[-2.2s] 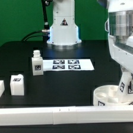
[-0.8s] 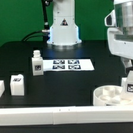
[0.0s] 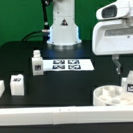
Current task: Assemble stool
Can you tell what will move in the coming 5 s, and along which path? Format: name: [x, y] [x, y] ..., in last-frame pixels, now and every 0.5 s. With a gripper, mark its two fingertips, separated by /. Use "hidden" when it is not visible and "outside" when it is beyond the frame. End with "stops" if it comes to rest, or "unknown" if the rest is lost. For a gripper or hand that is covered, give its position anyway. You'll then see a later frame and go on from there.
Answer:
round white stool seat: [115, 99] [115, 99] [115, 99] [115, 99] [113, 97] [113, 96] [114, 96] [114, 96] [115, 98] stops
white tagged stool leg: [130, 87] [130, 87] [130, 87] [130, 87] [127, 88] [126, 88] [119, 88] [109, 88] [100, 88] stops
gripper: [125, 74]/outside [127, 73]/outside [130, 79]/outside [132, 90]/outside [125, 88]/[132, 86] [119, 88]/[132, 88] [107, 87]/[122, 91] [104, 85]/[117, 91] [97, 86]/[103, 92] [95, 84]/[107, 94] [86, 69]/[98, 75]

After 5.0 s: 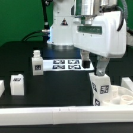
gripper: [86, 69]/[98, 75] [69, 67]/[82, 71] [51, 67]/[68, 70] [35, 69]/[56, 72] [32, 73]/[57, 73] [19, 78]/[44, 73] [9, 80]/[35, 76] [8, 78]/[33, 76] [5, 79]/[30, 77] [11, 79]/[34, 80] [12, 80]/[34, 84]

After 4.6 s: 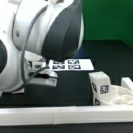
white tagged stool leg: [18, 83] hidden hidden hidden hidden [30, 66] [46, 63] [79, 48] [112, 39] [123, 49] [130, 59]
gripper: [11, 78]/[33, 81] [12, 80]/[34, 83] [10, 81]/[32, 85] [14, 83]/[27, 85] [15, 83]/[26, 85] [20, 69]/[33, 72] [43, 53]/[57, 55] [56, 46]/[71, 47] [104, 28]/[121, 26] [124, 44]/outside [125, 51]/outside

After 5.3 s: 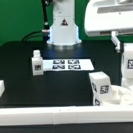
white tagged stool leg: [131, 64] [129, 73] [130, 81] [130, 83] [129, 84] [129, 84] [129, 84] [129, 84] [129, 84] [126, 83] [128, 84]
gripper: [124, 52]/outside [123, 62]/outside [125, 71]/outside [125, 72]/outside [119, 71]/outside [117, 72]/outside [109, 71]/outside [114, 75]/outside [116, 77]/outside [122, 78]/outside [129, 78]/outside

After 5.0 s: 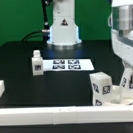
white tagged stool leg: [102, 88] [103, 88] [105, 89] stops
white tagged stool leg: [128, 84] [129, 84] [130, 85] [130, 86] [130, 86] [130, 86] [130, 86] [130, 86] [129, 86] [129, 86] [127, 86]
gripper: [129, 78]/outside outside outside outside [126, 67]/outside [123, 68]/outside [128, 71]/outside [120, 74]/outside [131, 82]/outside [132, 80]/outside [123, 80]/outside

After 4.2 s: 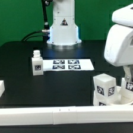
white tagged stool leg: [105, 89] [105, 89] [105, 89] [104, 89] [103, 88] [102, 88] stops
white tagged stool leg: [129, 86] [128, 86] [127, 86] [126, 86] stops
gripper: [132, 81]/outside [130, 80]/outside [122, 80]/outside [118, 79]/[126, 84] [119, 78]/[122, 83] [123, 77]/[120, 80] [121, 74]/[124, 79] [121, 70]/outside [115, 65]/outside [109, 66]/outside [119, 69]/outside

